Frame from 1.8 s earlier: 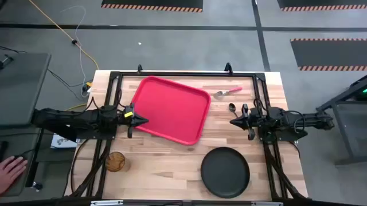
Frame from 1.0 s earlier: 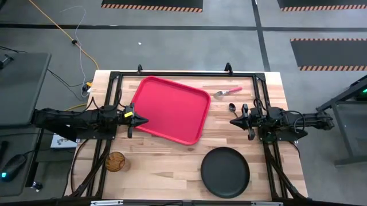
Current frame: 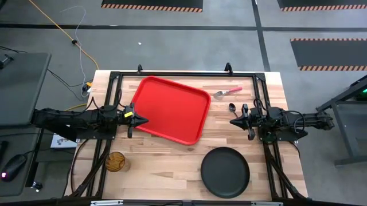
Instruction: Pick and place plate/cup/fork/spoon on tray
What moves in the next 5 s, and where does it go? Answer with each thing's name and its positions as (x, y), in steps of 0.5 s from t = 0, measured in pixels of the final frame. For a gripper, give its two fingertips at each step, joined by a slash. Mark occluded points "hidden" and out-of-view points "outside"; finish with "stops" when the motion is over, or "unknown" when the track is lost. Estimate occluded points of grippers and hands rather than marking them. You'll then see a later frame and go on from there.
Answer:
amber translucent cup: (118, 162) (118, 162) (118, 162) (118, 162) (118, 162) (118, 162) (118, 162) (119, 162) (126, 160) (133, 152) (139, 120)
robot's left gripper: (149, 121)/(149, 121) (149, 121)/(149, 121) (149, 121)/(149, 121) (149, 122)/(149, 122) (147, 114)/(147, 114) (126, 138)/(123, 146) (123, 149)/(119, 157) (120, 149)/(117, 157) (119, 151)/(118, 155) (136, 131)/(136, 131) (146, 77)/(146, 77)

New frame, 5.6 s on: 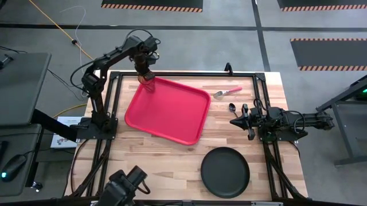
robot's left gripper: (143, 76)/(143, 76) (144, 76)/(145, 77) (145, 70)/(149, 75) (149, 55)/(155, 60) (176, 41)/(180, 47) (178, 63)/(179, 68) (162, 59)/(161, 66) (160, 62)/(159, 70) (161, 66)/(161, 73) stops
robot's right gripper: (230, 122)/(230, 122) (230, 122)/(230, 122) (230, 122)/(230, 122) (230, 122)/(230, 122) (230, 122)/(230, 122) (251, 95)/(251, 95) (234, 97)/(234, 94) (228, 126)/(231, 123) (239, 149)/(245, 145) (238, 157)/(243, 153) (235, 160)/(240, 156)

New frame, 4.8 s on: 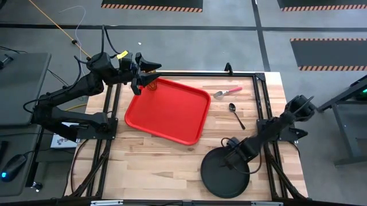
black round plate: (225, 172) (224, 170) (223, 167) (222, 166) (221, 168) (220, 170) (216, 169) (204, 152) (191, 134) (177, 113) (173, 108)
robot's left gripper: (161, 66)/(161, 73) (161, 66)/(161, 73) (161, 66)/(161, 73) (161, 66)/(161, 73) (161, 66)/(161, 73) (162, 66)/(161, 73) (162, 66)/(161, 73) (162, 75)/(160, 82) (148, 74)/(143, 83) (139, 64)/(137, 73) (142, 64)/(140, 73)
robot's right gripper: (236, 159)/(241, 155) (236, 159)/(238, 158) (237, 154)/(237, 154) (240, 149)/(240, 149) (236, 152)/(236, 152) (235, 153)/(235, 153) (235, 154)/(235, 154) (226, 156)/(226, 156) (208, 126)/(208, 126) (196, 110)/(196, 110) (192, 110)/(192, 110)

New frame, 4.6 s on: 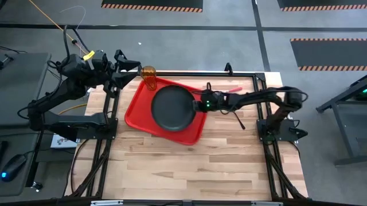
black spoon: (236, 115) (236, 115) (236, 115) (236, 115) (236, 115) (235, 116) (235, 117) (233, 114) (226, 110) (220, 107) (219, 105)
robot's left gripper: (141, 64)/(138, 73) (142, 64)/(140, 73) (142, 64)/(140, 73) (142, 64)/(140, 73) (144, 64)/(142, 73) (150, 65)/(148, 73) stops
robot's right gripper: (193, 109)/(193, 109) (191, 109)/(191, 109) (189, 107)/(192, 108) (194, 108)/(199, 108) (231, 115)/(236, 112) (234, 121)/(238, 119) (235, 121)/(235, 120) (234, 118)/(234, 118) (227, 112)/(227, 112) (220, 111)/(220, 111) (218, 110)/(218, 110)

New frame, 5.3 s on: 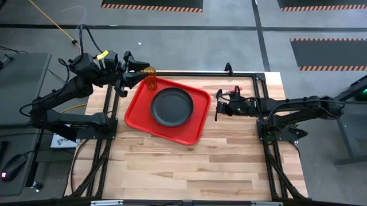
black spoon: (218, 105) (217, 104) (212, 107) (202, 113) (199, 115) stops
robot's right gripper: (216, 108)/(216, 108) (216, 108)/(216, 108) (212, 107)/(212, 107) (196, 117)/(196, 117) (197, 117)/(197, 117) (198, 120)/(198, 120) (196, 120)/(199, 121) (208, 115)/(212, 115) (215, 118)/(218, 119) (214, 109)/(216, 110) (212, 103)/(214, 105)

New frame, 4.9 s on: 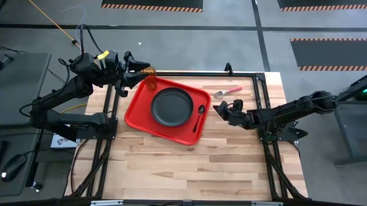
fork with pink handle: (228, 92) (228, 92) (228, 92) (228, 92) (226, 89) (225, 89) (225, 89) (226, 89) (216, 87) (206, 85) (199, 88)
robot's left gripper: (150, 65)/(148, 73) (150, 65)/(148, 73) (150, 65)/(148, 73) (150, 65)/(148, 73) (150, 65)/(148, 73) (150, 65)/(148, 73) (150, 65)/(148, 73) (150, 65)/(148, 73) (150, 65)/(148, 73) (151, 65)/(149, 73) (164, 77)/(164, 82)
robot's right gripper: (213, 106)/(215, 108) (211, 89)/(214, 91) (225, 93)/(228, 96) (225, 92)/(227, 96) (223, 89)/(224, 92) (222, 85)/(224, 89) (221, 88)/(223, 91) (223, 91)/(224, 92) (227, 89)/(227, 89) (217, 84)/(217, 84) (198, 94)/(198, 94)

